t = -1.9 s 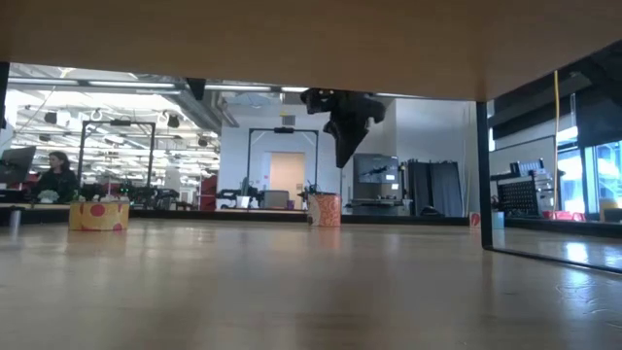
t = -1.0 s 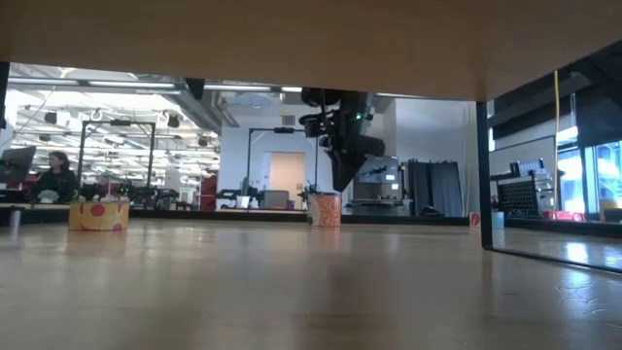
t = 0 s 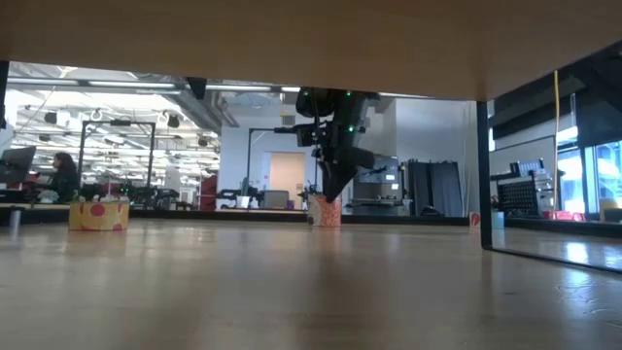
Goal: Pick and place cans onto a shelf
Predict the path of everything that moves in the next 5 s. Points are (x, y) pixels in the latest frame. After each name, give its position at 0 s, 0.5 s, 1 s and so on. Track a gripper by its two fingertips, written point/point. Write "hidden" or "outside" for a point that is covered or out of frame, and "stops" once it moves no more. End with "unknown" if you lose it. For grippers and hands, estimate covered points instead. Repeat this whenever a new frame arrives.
orange patterned can: (324, 210) (331, 207) (329, 107) hidden hidden hidden hidden hidden hidden hidden hidden
left gripper: (198, 99)/(202, 98) (200, 98)/(204, 97) (204, 96)/(208, 95) (209, 94)/(213, 93) (213, 93)/(216, 92) (215, 92)/(219, 91) outside outside outside outside outside
right gripper: (329, 203)/(327, 201) (335, 201)/(333, 199) (336, 98)/(333, 96) outside outside outside outside outside outside outside outside

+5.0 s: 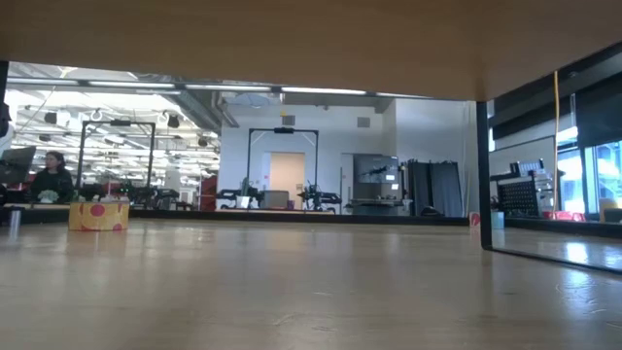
left gripper: outside outside outside outside outside outside outside outside outside (131, 109)/(136, 109) (127, 141)/(133, 141)

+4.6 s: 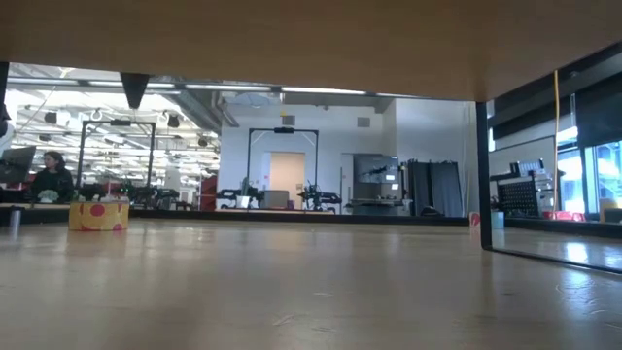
yellow can with pink dots: (98, 216) (98, 216) (98, 216) (99, 216) (103, 216) (129, 180) (162, 127) hidden hidden hidden hidden
left gripper: (131, 109)/(136, 109) (126, 149)/(132, 149) (121, 190)/(129, 190) (114, 210)/(123, 209) (119, 212)/(126, 211) (140, 177)/(147, 176) (168, 122)/(175, 122) outside outside outside outside

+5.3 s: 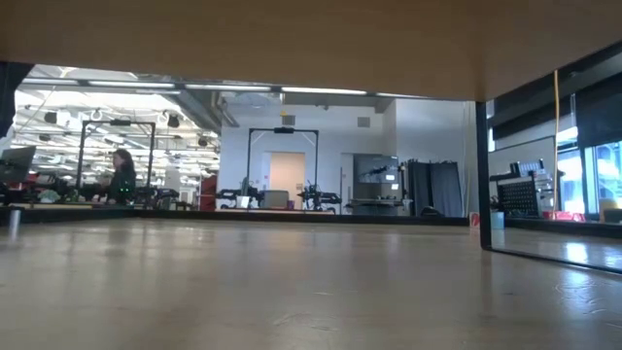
right gripper: outside outside outside outside outside outside (458, 124)/(451, 123) (471, 159)/(462, 158) (484, 197)/(471, 196) (487, 212)/(475, 211) (487, 218)/(478, 217)

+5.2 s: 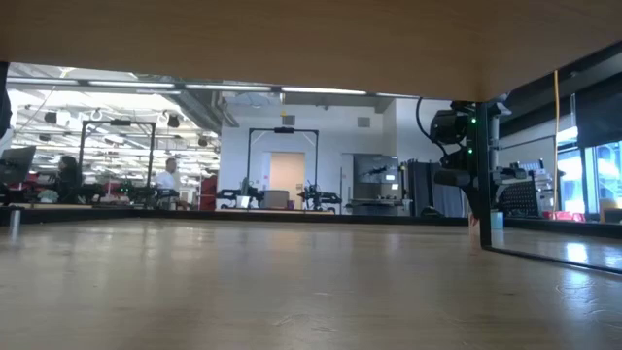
light blue and pink can: (487, 221) (487, 217) (474, 161) hidden hidden hidden hidden hidden hidden hidden hidden
right gripper: (487, 220)/(478, 219) (487, 216)/(477, 215) (473, 158)/(465, 159) outside outside outside outside outside outside outside outside

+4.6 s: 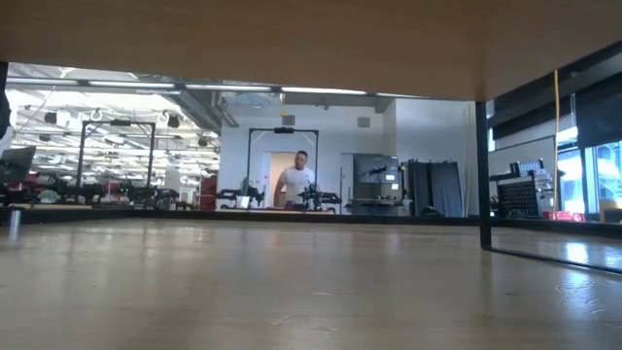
wooden shelf with black legs: (311, 56) (311, 56) (311, 56) (311, 56) (311, 56) (312, 55) (317, 51) (323, 47) stops
right gripper: outside outside outside outside (471, 88)/(463, 87) (469, 83)/(461, 81) (483, 73)/(475, 72) (497, 64)/(488, 62) (487, 58)/(478, 56) outside outside

